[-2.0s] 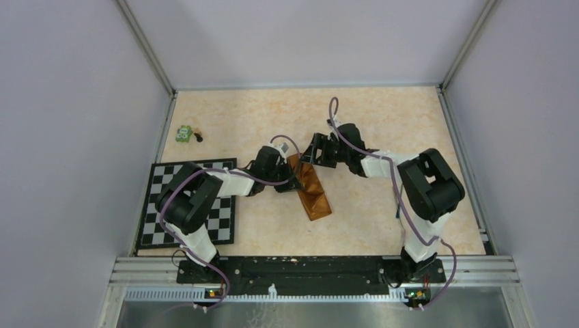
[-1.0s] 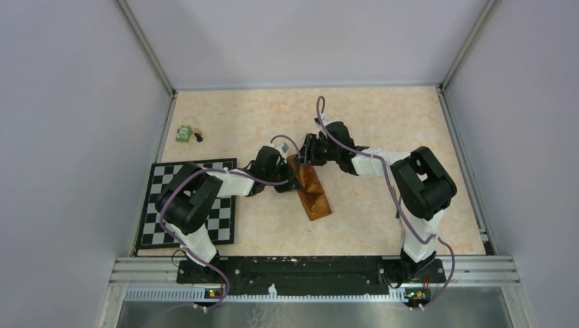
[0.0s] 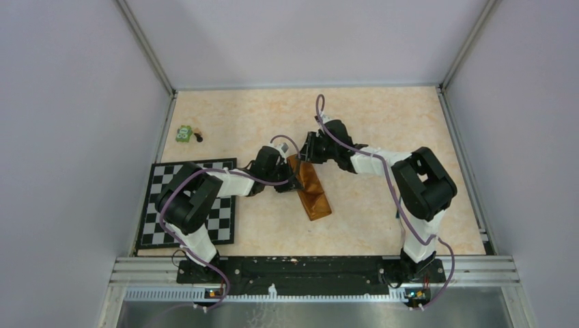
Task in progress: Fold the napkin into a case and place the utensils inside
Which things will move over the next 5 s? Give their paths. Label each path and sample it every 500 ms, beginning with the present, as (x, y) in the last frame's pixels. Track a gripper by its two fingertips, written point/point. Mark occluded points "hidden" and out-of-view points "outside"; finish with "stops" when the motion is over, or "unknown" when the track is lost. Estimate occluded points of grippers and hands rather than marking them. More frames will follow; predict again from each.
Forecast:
robot's left gripper: (303, 188)/(303, 188) (303, 188)/(303, 188) (303, 188)/(303, 188) (282, 171)/(298, 167) (286, 164)/(291, 164) (287, 164)/(293, 165) (289, 163)/(294, 164) (289, 162)/(289, 162) (292, 162)/(292, 162) (292, 164)/(292, 164) (286, 165)/(286, 165)
robot's right gripper: (296, 158)/(300, 158) (292, 158)/(298, 159) (295, 160)/(296, 160) (298, 163)/(298, 163) (300, 160)/(300, 160) (300, 160)/(300, 160) (300, 160)/(300, 160) (299, 160)/(299, 160) (296, 166)/(296, 166) (293, 168)/(293, 168) (289, 167)/(290, 168)

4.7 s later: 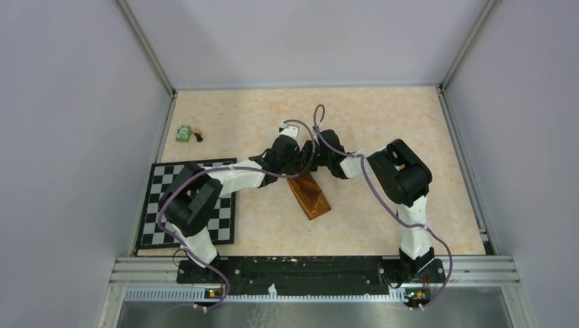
robot's left gripper: (291, 163)/(291, 163) (286, 165)/(286, 165) (287, 164)/(287, 164) (280, 163)/(288, 163) (269, 171)/(275, 169) (277, 172)/(279, 172) (274, 171)/(276, 171) (276, 170)/(280, 169) (271, 167)/(275, 166) (284, 168)/(286, 167) (277, 168)/(288, 164)
robot's right gripper: (288, 165)/(288, 165) (289, 166)/(292, 168) (289, 165)/(289, 166) (283, 166)/(285, 167) (291, 167)/(292, 168) (283, 166)/(283, 166) (284, 165)/(285, 165) (277, 163)/(278, 164) (292, 163)/(293, 163) (288, 178)/(288, 178) (294, 171)/(307, 166)

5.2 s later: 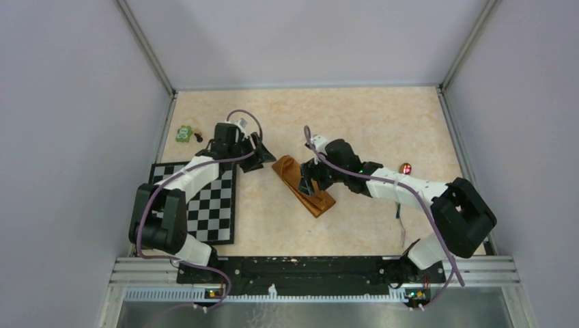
brown folded napkin: (304, 186) (304, 186) (304, 186) (302, 185) (300, 185) (298, 186) (297, 187) (296, 187) (295, 188) (296, 186) (294, 169)
robot's left gripper: (264, 166)/(275, 159) (258, 184)/(268, 176) (260, 190)/(269, 182) (260, 189)/(269, 182) (249, 179)/(260, 172) (244, 171)/(255, 165) (266, 177)/(275, 171) (292, 159)/(296, 156) (286, 162)/(293, 159) (266, 149)/(281, 144) (267, 166)/(282, 160)
robot's right gripper: (298, 188)/(312, 179) (299, 199)/(308, 189) (298, 201)/(309, 188) (303, 192)/(303, 191) (277, 192)/(277, 192) (281, 196)/(281, 196) (311, 172)/(320, 174) (306, 211)/(308, 210) (309, 206)/(313, 205) (301, 214)/(308, 212) (305, 151)/(317, 152)

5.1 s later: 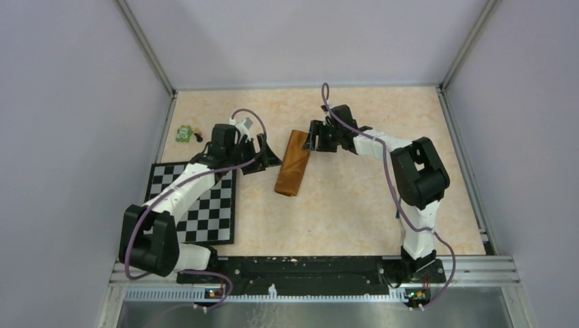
brown folded napkin: (293, 163) (290, 164) (279, 185) (267, 205) stops
robot's left gripper: (266, 168)/(281, 162) (266, 172)/(281, 167) (261, 172)/(276, 168) (258, 173)/(273, 170) (272, 226)/(272, 226) (266, 233)/(266, 233) (263, 238)/(263, 238) (261, 238)/(261, 238) (256, 203)/(261, 201) (258, 183)/(262, 181) (252, 164)/(270, 158)
robot's right gripper: (304, 149)/(316, 149) (298, 156)/(304, 156) (283, 173)/(287, 172) (273, 195)/(279, 194) (280, 197)/(284, 198) (264, 228)/(265, 228) (270, 237)/(270, 238) (271, 239)/(273, 239) (265, 225)/(268, 225) (265, 233)/(268, 234) (287, 189)/(300, 187)

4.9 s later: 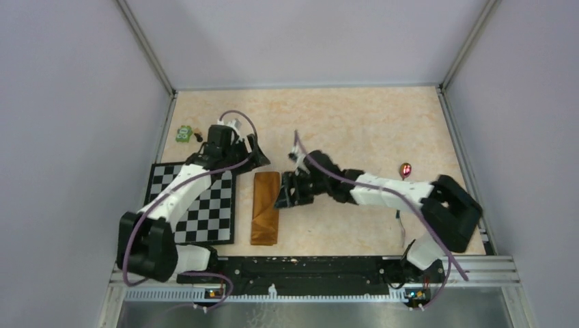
iridescent metal spoon: (402, 188) (402, 188) (402, 188) (402, 188) (402, 187) (360, 162) (311, 144) (275, 159) (271, 169) (270, 177) (272, 175)
robot's left gripper: (252, 168)/(269, 162) (261, 160)/(277, 163) (263, 166)/(279, 171) (262, 167)/(278, 172) (261, 168)/(277, 173) (252, 178)/(271, 174) (246, 208)/(255, 202) (249, 226)/(256, 221) (252, 228)/(257, 225) stops
robot's right gripper: (275, 205)/(287, 203) (390, 169)/(409, 174) (402, 180)/(411, 183) (400, 184)/(405, 185) (403, 184)/(403, 184) (402, 140)/(402, 140) (310, 135)/(310, 135) (279, 154)/(279, 154) (273, 160)/(273, 160) (271, 170)/(271, 170) (274, 166)/(274, 166)

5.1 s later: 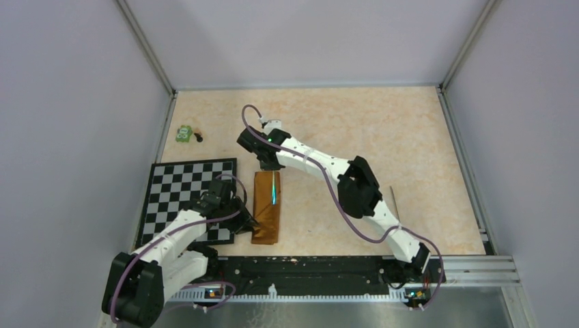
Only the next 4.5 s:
iridescent metal spoon: (272, 175) (271, 171) (271, 177) (273, 186) (273, 195) (272, 200) stops
robot's left gripper: (254, 228)/(258, 224) (254, 228)/(258, 224) (254, 228)/(259, 224) (255, 227)/(259, 223) (255, 227)/(260, 223) (255, 227)/(260, 222) (254, 226)/(263, 219) (250, 220)/(265, 210) (260, 207)/(274, 201) (262, 204)/(275, 199)
robot's right gripper: (274, 167)/(275, 167) (272, 162)/(272, 162) (273, 175)/(274, 175) (275, 185)/(275, 185) (278, 193)/(278, 193) (275, 196)/(275, 196) (269, 193)/(276, 192) (301, 167)/(324, 167) (383, 172)/(405, 189) (385, 192)/(402, 198)

